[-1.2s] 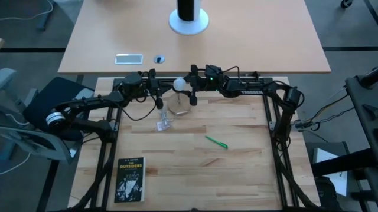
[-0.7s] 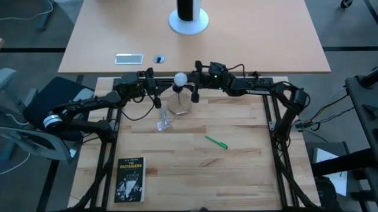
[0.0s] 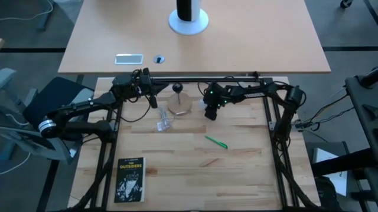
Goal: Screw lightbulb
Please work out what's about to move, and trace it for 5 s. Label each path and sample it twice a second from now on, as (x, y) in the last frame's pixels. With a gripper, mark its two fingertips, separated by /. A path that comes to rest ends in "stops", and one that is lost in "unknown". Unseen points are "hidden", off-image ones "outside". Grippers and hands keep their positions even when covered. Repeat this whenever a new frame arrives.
white light bulb: (204, 105) (204, 107) (205, 111) (206, 117) (206, 118) (205, 113) (205, 115) (205, 120) (205, 118) (205, 114) (205, 117)
robot's left gripper: (168, 83)/(168, 83) (168, 88)/(168, 88) (154, 102)/(154, 102) (143, 100)/(143, 100) (134, 89)/(134, 89) (136, 89)/(136, 89) (126, 85)/(126, 85) stops
robot's right gripper: (205, 110)/(206, 107) (205, 116)/(207, 109) (202, 111)/(204, 104) (212, 114)/(211, 106) (229, 121)/(228, 115) (239, 125)/(238, 119) (239, 126)/(238, 122) stops

